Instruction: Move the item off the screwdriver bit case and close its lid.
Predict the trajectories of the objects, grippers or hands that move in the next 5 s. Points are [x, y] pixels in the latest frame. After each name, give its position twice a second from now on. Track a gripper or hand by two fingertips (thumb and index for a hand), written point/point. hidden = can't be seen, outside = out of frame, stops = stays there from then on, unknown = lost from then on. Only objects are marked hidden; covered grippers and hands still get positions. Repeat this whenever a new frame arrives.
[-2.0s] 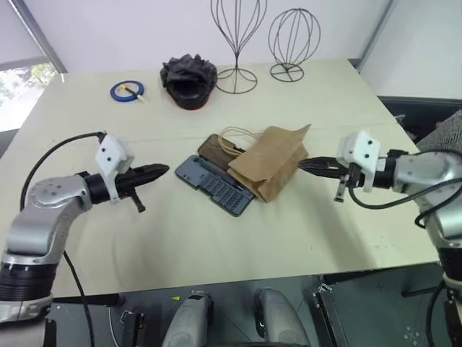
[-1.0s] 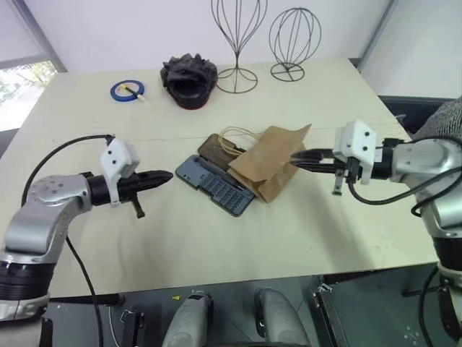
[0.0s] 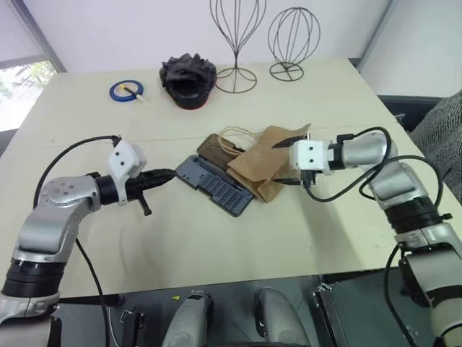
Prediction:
brown paper bag: [267, 161] [269, 152] [295, 128] [331, 109] [336, 119] [341, 128] [344, 132] stops
left gripper: [176, 172]/[176, 175] [176, 169]/[176, 172] [179, 168]/[179, 171] [185, 169]/[185, 172] [188, 170]/[188, 173] [190, 170]/[190, 173] [192, 171]/[192, 174] [192, 166]/[192, 169] [191, 168]/[191, 171] [189, 172]/[189, 175] [186, 171]/[186, 174]
right gripper: [271, 147]/[273, 181] [274, 153]/[276, 157] [297, 128]/[298, 132] [325, 117]/[326, 121] [324, 125]/[326, 129] [324, 134]/[325, 138] [334, 118]/[334, 142] [297, 118]/[276, 140] [269, 134]/[250, 158] [261, 153]/[252, 165] [255, 168]/[253, 171]

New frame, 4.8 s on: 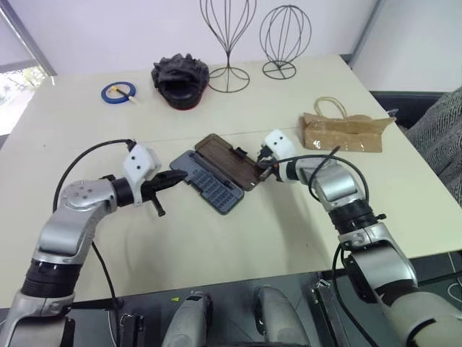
screwdriver bit case: [217, 173] [216, 180] [209, 188] [206, 191] [206, 191] [206, 191] [204, 190] [200, 200] [197, 213] [197, 218] [198, 219]
left gripper: [188, 172]/[188, 175] [184, 170]/[184, 173] [181, 160]/[181, 162] [180, 156]/[180, 159] [180, 157]/[180, 159] [181, 158]/[181, 161] [181, 158]/[181, 161] [180, 157]/[180, 159] [179, 156]/[179, 159] [180, 155]/[180, 158] [178, 177]/[178, 180]
right gripper: [256, 167]/[255, 171] [252, 168]/[251, 172] [238, 172]/[237, 175] [236, 153]/[231, 164] [240, 148]/[231, 164] [240, 160]/[232, 171] [237, 169]/[234, 174] [227, 172]/[227, 175] [219, 173]/[219, 176] [216, 175]/[216, 178] [223, 168]/[221, 179]
human hand: outside outside outside outside outside outside [442, 103]/[437, 109] [440, 106]/[433, 111] [428, 102]/[416, 111] [440, 72]/[420, 89] [431, 80]/[412, 93]

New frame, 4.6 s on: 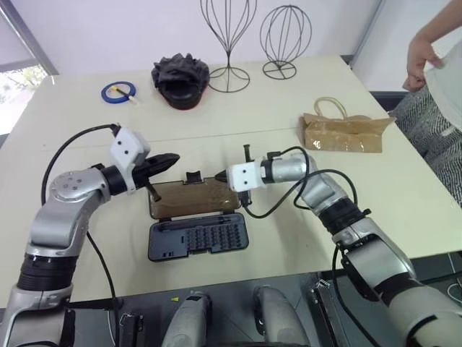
left gripper: [180, 155]/[180, 158] [178, 183]/[178, 186] [176, 211]/[176, 214] [175, 228]/[175, 231] [177, 231]/[177, 234] [178, 233]/[178, 236] [177, 238]/[177, 241] [174, 226]/[174, 228] [161, 164]/[161, 167] [129, 169]/[129, 171] [151, 176]/[151, 179]
right gripper: [215, 176]/[215, 179] [225, 166]/[222, 179] [234, 156]/[229, 179] [237, 152]/[231, 180] [227, 161]/[222, 189] [219, 171]/[214, 199] [218, 178]/[214, 195] [217, 181]/[216, 184] [215, 175]/[215, 178] [211, 171]/[211, 174] [210, 171]/[210, 174]
human hand: [442, 66]/[420, 85] [428, 83]/[410, 95] [415, 101]/[401, 106] [410, 113]/[400, 114] [408, 115]/[399, 115] [405, 116]/[396, 117] [400, 118]/[390, 117] stops

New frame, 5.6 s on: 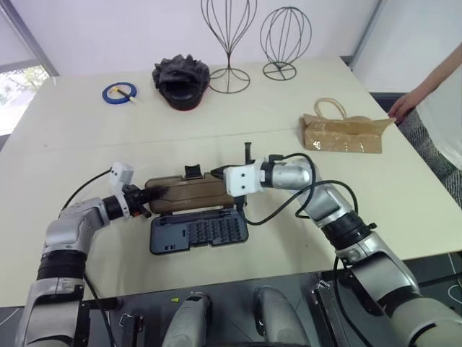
screwdriver bit case: [196, 213] [197, 213] [198, 220] [198, 225] [203, 235] [204, 237] [204, 237] [204, 237] [207, 236] [206, 234] [203, 235]
left gripper: [169, 187]/[170, 189] [170, 186]/[171, 188] [170, 192]/[170, 194] [173, 196]/[173, 199] [174, 212]/[174, 215] [192, 201]/[192, 204] [205, 197]/[205, 199] [202, 202]/[202, 204] [205, 207]/[205, 210] [214, 210]/[214, 212] [211, 210]/[211, 213]
right gripper: [210, 171]/[210, 174] [224, 162]/[230, 195] [253, 137]/[250, 172] [254, 135]/[250, 171] [266, 134]/[254, 164] [253, 199]/[248, 212] [237, 252]/[237, 256] [224, 257]/[224, 260] [214, 255]/[214, 259] [208, 251]/[208, 254] [207, 252]/[207, 256]

